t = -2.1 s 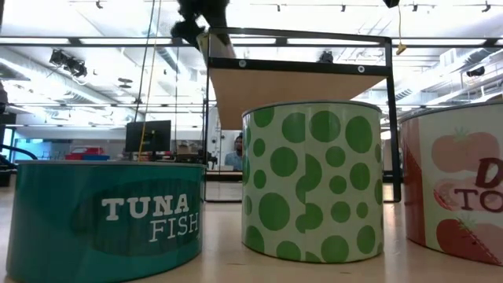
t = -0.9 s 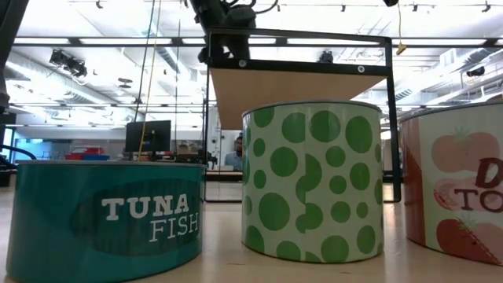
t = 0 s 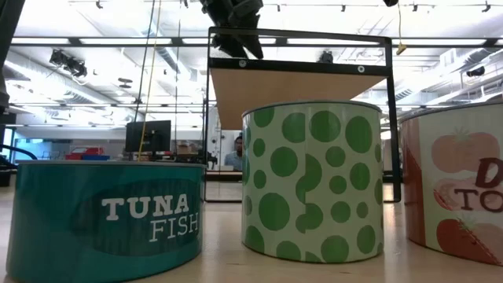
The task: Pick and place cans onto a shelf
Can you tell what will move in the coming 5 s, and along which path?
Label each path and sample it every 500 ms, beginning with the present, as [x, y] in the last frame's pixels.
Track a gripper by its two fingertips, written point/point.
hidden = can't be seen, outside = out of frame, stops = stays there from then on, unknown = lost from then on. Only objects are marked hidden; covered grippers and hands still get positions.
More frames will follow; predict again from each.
robot's left gripper: [251, 64]/[263, 56] [237, 47]/[234, 41] [240, 66]/[237, 70] [237, 68]/[236, 73] [239, 59]/[238, 63] outside outside outside outside outside outside
robot's right gripper: outside outside outside outside outside outside outside outside/[467, 4] outside outside outside

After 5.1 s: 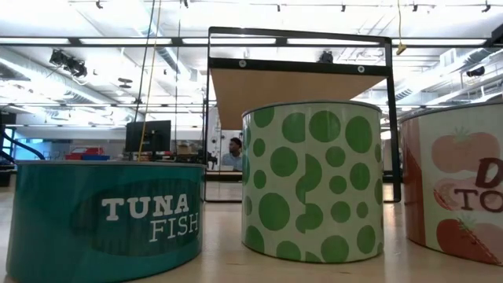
orange juice can: hidden hidden hidden hidden hidden [362, 25] [320, 26] [305, 39] [305, 53] [300, 64] [299, 69]
robot's right gripper: outside outside outside outside [435, 64]/[429, 68] [370, 19]/[376, 32] [319, 12]/[318, 29] [307, 27]/[304, 44] [312, 48]/[305, 64] [305, 58]/[294, 73] [300, 62]/[284, 68]

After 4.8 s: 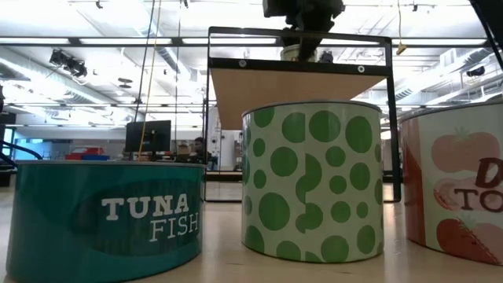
orange juice can: [299, 70] [299, 69] [299, 67] [292, 68] [273, 71] [269, 72] [269, 72] [257, 73] [247, 74] stops
robot's right gripper: [302, 64]/[289, 74] [295, 39]/[281, 47] [331, 15]/[320, 29] [324, 65]/[317, 73] [287, 74]/[287, 77] [301, 74]/[300, 86] [292, 57]/[290, 74] [270, 60]/[270, 75] [267, 69]/[268, 82] [263, 74]/[268, 81] [278, 71]/[284, 76]

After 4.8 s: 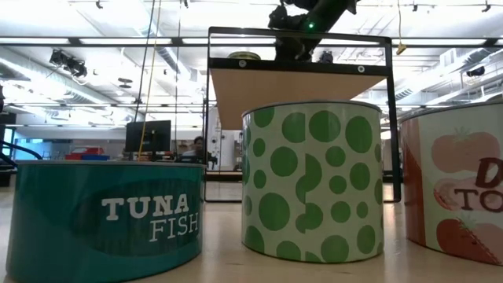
robot's right gripper: [268, 80]/[275, 82] [295, 47]/[299, 57] [348, 5]/[345, 31] outside/[410, 14] outside/[482, 56] outside/[493, 74] outside/[497, 114] outside/[493, 115] outside/[478, 93] outside/[498, 118] outside

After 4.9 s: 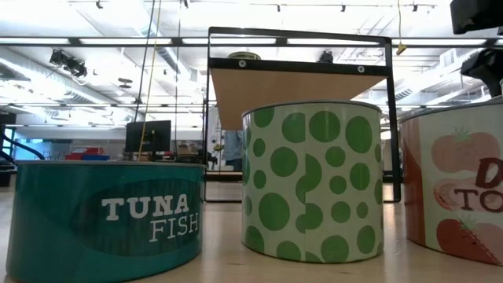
purple and yellow fruit can: hidden hidden hidden [331, 28] [312, 40] [308, 47] [308, 50] [308, 50] [308, 50] [298, 52] [293, 53]
robot's right gripper: outside [469, 91]/[449, 99] [401, 40]/[389, 53] [339, 11]/[327, 28] [317, 31]/[301, 49] [317, 31]/[298, 49] [318, 27]/[299, 44] [330, 2]/[316, 22] [343, 38]/[327, 53] [304, 77]/[299, 79] [321, 72]/[314, 80]

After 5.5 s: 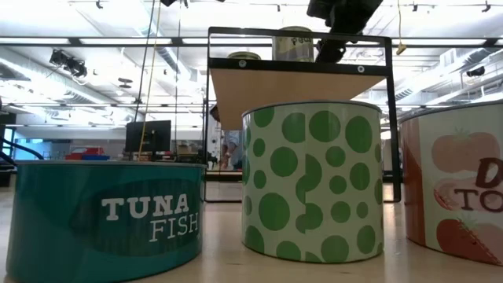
purple and yellow fruit can: [293, 53] [272, 53] [272, 53] [267, 53] [249, 56] [245, 58] stops
robot's left gripper: outside outside [224, 2]/outside [222, 4]/outside [217, 4]/outside [217, 4]/outside outside outside outside outside outside
robot's right gripper: [320, 57]/[312, 74] [290, 62]/[288, 78] [325, 57]/[318, 77] [295, 43]/[295, 64] [283, 69]/[287, 83] [270, 66]/[282, 80] [296, 45]/[303, 62] outside/[312, 27] outside outside outside

